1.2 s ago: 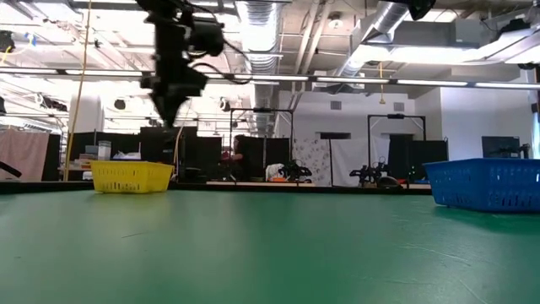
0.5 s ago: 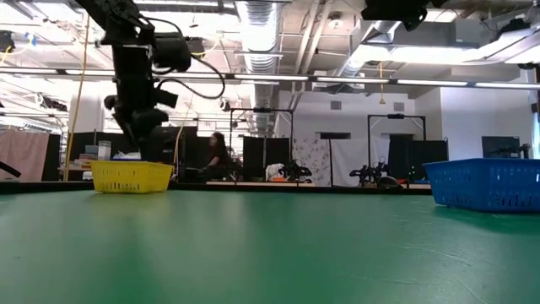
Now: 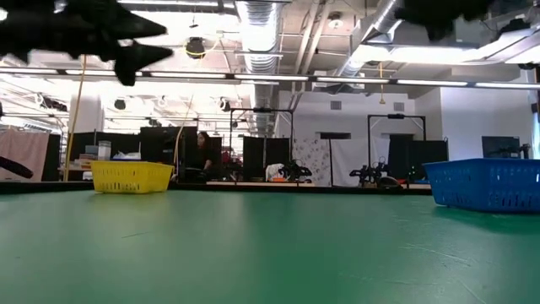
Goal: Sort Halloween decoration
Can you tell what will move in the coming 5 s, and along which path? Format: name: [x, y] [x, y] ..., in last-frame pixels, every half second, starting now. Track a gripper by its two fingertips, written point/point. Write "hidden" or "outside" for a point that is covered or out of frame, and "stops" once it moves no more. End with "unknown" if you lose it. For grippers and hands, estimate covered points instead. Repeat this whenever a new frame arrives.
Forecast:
robot's left gripper: [177, 54]/[172, 35] [147, 64]/[137, 45] [144, 91]/[132, 76] [147, 96]/[137, 81] stops
robot's right gripper: [401, 1]/[393, 15] [410, 80]/[410, 80] [417, 93]/[415, 96] [417, 96]/[414, 100] stops

